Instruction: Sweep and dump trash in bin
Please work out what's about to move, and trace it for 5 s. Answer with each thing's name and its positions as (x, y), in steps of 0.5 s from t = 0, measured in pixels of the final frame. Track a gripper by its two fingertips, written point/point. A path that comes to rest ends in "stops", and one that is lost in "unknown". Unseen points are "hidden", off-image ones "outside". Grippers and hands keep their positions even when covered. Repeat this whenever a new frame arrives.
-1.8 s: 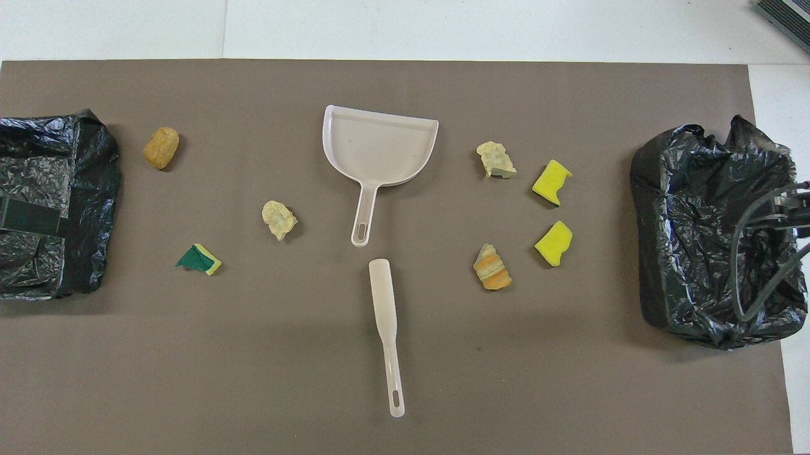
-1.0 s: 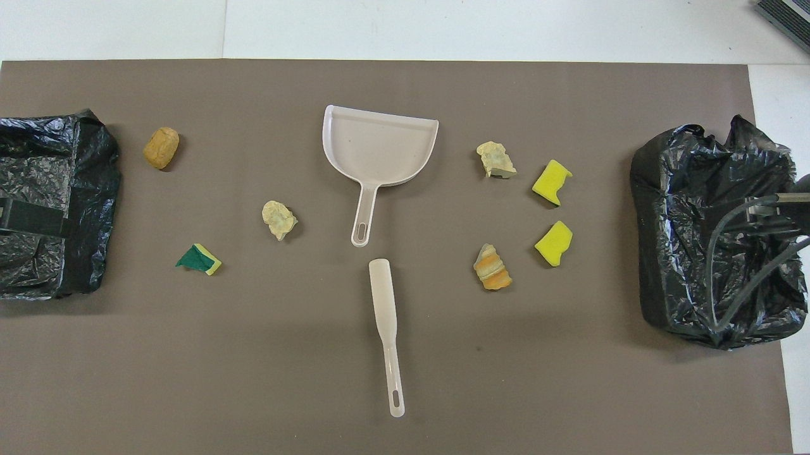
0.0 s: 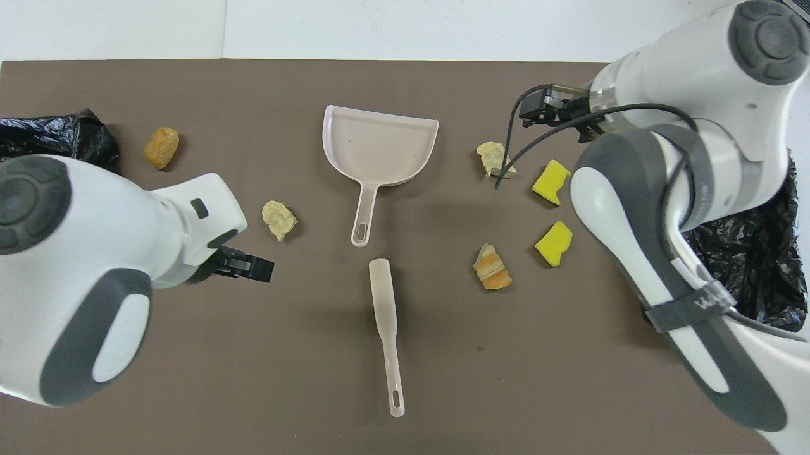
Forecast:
beige dustpan: (378, 154) (378, 154) (378, 154) (378, 154) (378, 154) (378, 154) (377, 153) (378, 144) (398, 139) (400, 191) (390, 229)
beige hand brush: (386, 334) (386, 334) (386, 334) (386, 334) (370, 335) (346, 336) (268, 324) (201, 270) (161, 193) (127, 159) (146, 175)
brown bread nugget: (161, 147) (161, 147) (161, 147) (161, 147) (161, 147) (161, 147) (161, 147) (161, 147) hidden (161, 147) (191, 178)
robot's left gripper: (255, 267)/(197, 253) (359, 321)/(308, 308) (416, 369)/(369, 357) (409, 370)/(385, 366) (390, 369)/(377, 367) (350, 379)/(335, 378) (275, 368)/(259, 369) (206, 307)/(190, 309) (167, 229)/(151, 229) (103, 184)/(87, 182) (135, 205)/(122, 201)
robot's right gripper: (580, 135)/(529, 121) (482, 170)/(433, 156) (431, 200)/(384, 192) (411, 204)/(364, 199) (392, 207)/(345, 204) (388, 208)/(350, 206) (377, 209)/(361, 208) (397, 202)/(381, 202) (450, 188)/(435, 197) (469, 214)/(462, 230) (466, 233)/(462, 250)

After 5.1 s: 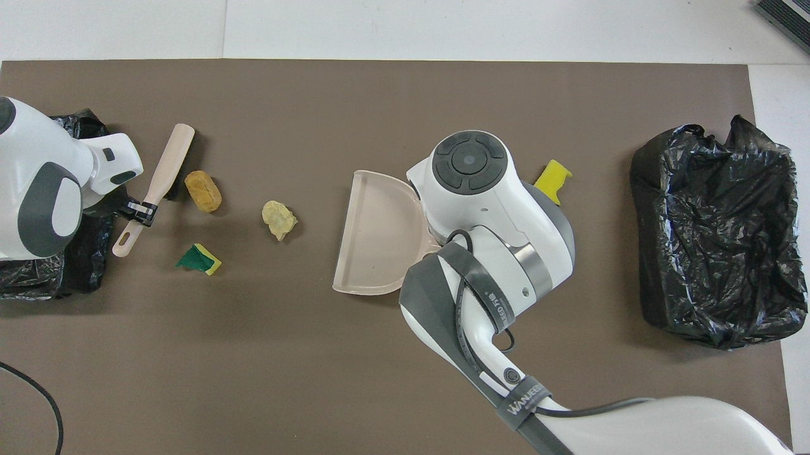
beige dustpan: (386, 236) (374, 245) (370, 246) (370, 246) (370, 251) (372, 256) (372, 257) (372, 257) (372, 257) (391, 245) (445, 222)
beige hand brush: (158, 186) (209, 224) (262, 250) (324, 288) (242, 268) (177, 292) (205, 296) (299, 304) (320, 299) (298, 289) (301, 305)
brown bread nugget: (202, 191) (249, 200) (300, 222) (377, 247) (381, 256) (384, 261) (385, 262) (385, 262) (385, 262) (404, 252) (457, 231)
pale rounded bread piece: (278, 219) (280, 220) (317, 243) (361, 275) (356, 281) (358, 286) (359, 287) (359, 287) (362, 285) (378, 274) (425, 252)
green and yellow sponge piece: (199, 259) (199, 259) hidden (199, 259) hidden (199, 259) (234, 249) (339, 226) (373, 222) (396, 210) (450, 185)
robot's left gripper: (145, 217)/(132, 214) (196, 257)/(183, 253) (252, 285)/(239, 281) (325, 324)/(312, 321) (272, 302)/(258, 306) (183, 309)/(169, 318) (219, 331)/(205, 336) (306, 335)/(292, 335) (331, 340)/(318, 338) (293, 307)/(278, 307) (300, 333)/(286, 334)
robot's right gripper: (459, 239)/(455, 256) (442, 251)/(438, 267) (437, 253)/(433, 269) (437, 253)/(432, 269) (432, 259)/(426, 274) (440, 263)/(436, 279) (440, 264)/(436, 279) (440, 264)/(436, 279) (441, 264)/(436, 279) (447, 266)/(442, 281) (517, 242)/(509, 258)

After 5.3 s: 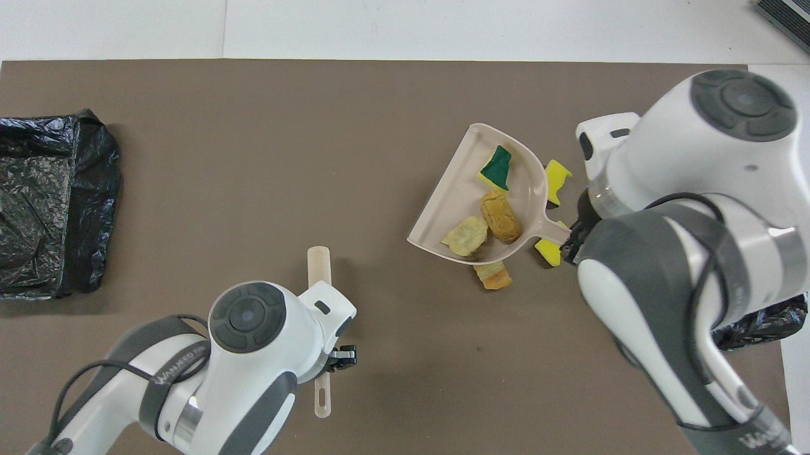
beige dustpan: (491, 205) (638, 202) (760, 228) (800, 241) (787, 234) (775, 227) (774, 219) (779, 211) (756, 194) (669, 163) (518, 156)
beige hand brush: (320, 327) (358, 372) (353, 368) stops
brown bread nugget: (501, 216) (647, 217) (778, 238) (781, 248) (720, 258) (737, 255) hidden hidden (737, 255) stops
pale rounded bread piece: (466, 236) (610, 236) (742, 263) (760, 280) (695, 278) stops
green and yellow sponge piece: (496, 168) (637, 169) (763, 193) (788, 205) (769, 206) (753, 201) (728, 208) (697, 216) stops
robot's left gripper: (329, 363)/(315, 364) (370, 408)/(356, 410) (368, 398)/(351, 401) (357, 342)/(308, 355) (280, 270)/(229, 281) (176, 237)/(118, 239) (113, 224)/(44, 222) (76, 223)/(5, 218) (79, 214)/(8, 213) stops
robot's right gripper: (576, 232)/(567, 248) (739, 232)/(734, 248) outside outside outside outside outside outside outside (757, 215)/(735, 228) (554, 236)/(533, 240)

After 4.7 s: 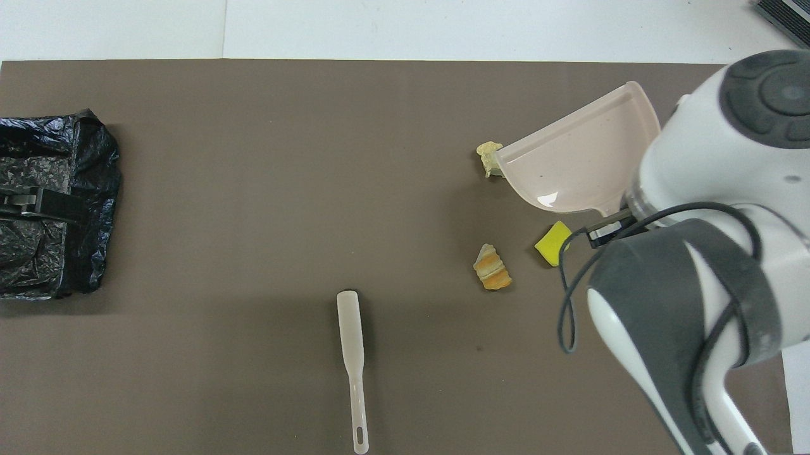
beige dustpan: (589, 159) (454, 154) (366, 171) (357, 166) stops
robot's left gripper: (80, 215)/(8, 213) (80, 215)/(8, 214) (80, 216)/(9, 214) (81, 216)/(9, 215) (81, 216)/(10, 215) (81, 216)/(10, 215) (92, 218)/(22, 215) (179, 201)/(119, 192) (294, 186)/(242, 180) (361, 214)/(313, 212) (388, 234)/(344, 234)
robot's right gripper: (644, 229)/(622, 237) (470, 219)/(451, 219) (374, 231)/(357, 230) (365, 221)/(349, 220) (367, 223)/(347, 222) (402, 210)/(351, 208) (423, 272)/(367, 270) (396, 392)/(341, 397) (379, 421)/(329, 426) (372, 416)/(335, 420) (361, 412)/(347, 413)

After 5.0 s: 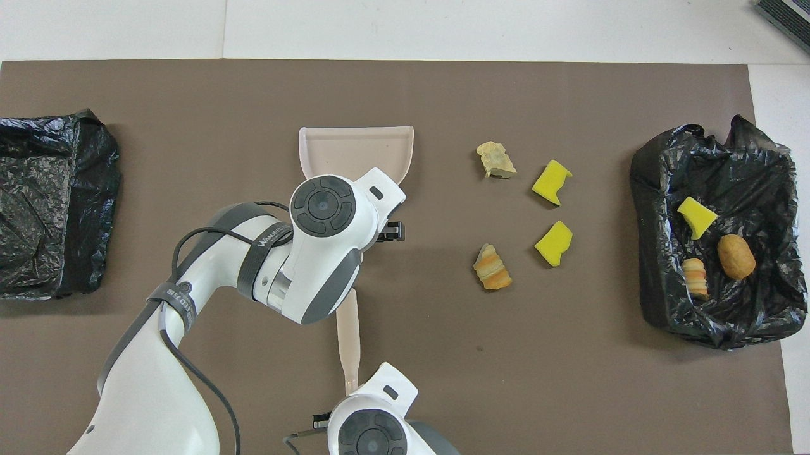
beige dustpan: (356, 168) (354, 163) (313, 129) (318, 147) (326, 174) (344, 238) (355, 249) (354, 244) (356, 239) (365, 244) (370, 251)
beige hand brush: (351, 364) (372, 343) (434, 319) (522, 258) (586, 209) (534, 218) (467, 228) (436, 212) (473, 188) (486, 181) (457, 190)
pale jagged bread piece: (496, 159) (496, 159) (496, 159) (496, 159) (495, 159) (485, 159) (436, 155) (419, 150) (413, 149) (411, 149) (393, 151)
yellow sponge piece: (552, 181) (552, 181) (552, 181) (552, 181) (546, 183) (509, 195) (433, 210) (370, 230) (348, 235) (354, 240) (360, 246)
robot's left gripper: (387, 234)/(343, 234) (364, 227)/(348, 227) (306, 192)/(290, 191) (253, 181)/(240, 170) (244, 199)/(240, 183) (267, 251)/(266, 235) (276, 262)/(276, 246) (279, 266)/(277, 251) (282, 266)/(278, 251) (283, 268)/(279, 253) (294, 277)/(291, 262)
robot's right gripper: (361, 412)/(348, 414) (380, 394)/(365, 394) (450, 372)/(435, 373) (575, 284)/(559, 285) (614, 243)/(600, 246) (547, 254)/(534, 256) (472, 270)/(460, 271) (417, 270)/(406, 268) (500, 237)/(487, 241) (540, 197)/(532, 207) (492, 216)/(483, 226)

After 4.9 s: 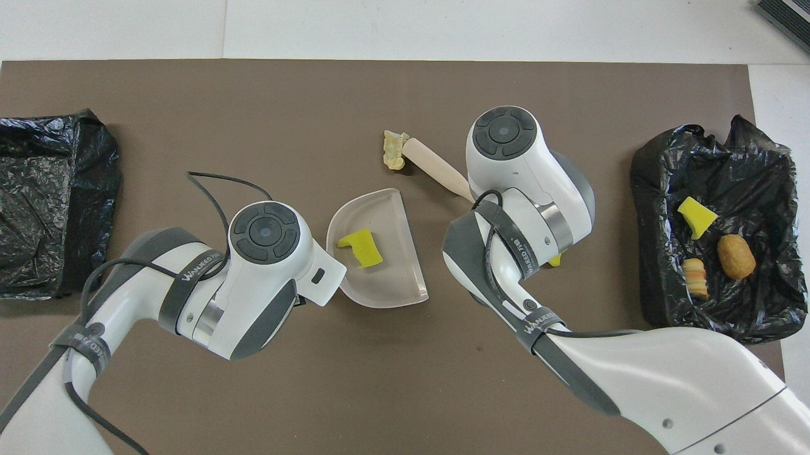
beige dustpan: (372, 252) (364, 250) (337, 231) (319, 215) (328, 210) (340, 219) (359, 241) (372, 261) (370, 264) (372, 267) (380, 268)
beige hand brush: (459, 186) (445, 205) (445, 181) (443, 169) (429, 208) (418, 242) (488, 258) (575, 294) (593, 316) (521, 317) (496, 303)
pale jagged bread piece: (395, 150) (385, 155) (387, 160) (387, 166) (376, 187) (362, 227) (378, 257) (389, 280) (389, 284) (391, 286) (399, 287)
yellow sponge piece: (362, 246) (354, 245) (327, 227) (309, 211) (319, 207) (328, 218) (346, 238) (359, 255) (358, 259) (361, 263) (367, 265)
yellow sponge piece: (553, 243) hidden hidden (553, 243) (553, 243) (553, 243) hidden (554, 246) (573, 259) (496, 266) (466, 250)
orange striped bread piece: hidden hidden hidden hidden hidden hidden hidden (491, 268) (490, 268) (471, 267) (445, 269)
robot's left gripper: (295, 277)/(292, 262) (288, 277)/(284, 262) (255, 272)/(251, 257) (244, 247)/(238, 233) (256, 246)/(250, 232) (267, 248)/(262, 233) (279, 258)/(277, 243) (293, 272)/(293, 257) (292, 277)/(292, 261) (295, 285)/(293, 269) (305, 289)/(303, 273)
robot's right gripper: (501, 207)/(493, 217) (485, 235)/(476, 244) (495, 205)/(486, 215) (484, 186)/(476, 196) (467, 235)/(458, 244) (433, 279)/(420, 284) (510, 300)/(495, 300) (586, 337)/(571, 338) (612, 364)/(597, 365) (539, 366)/(526, 367) (518, 352)/(504, 353)

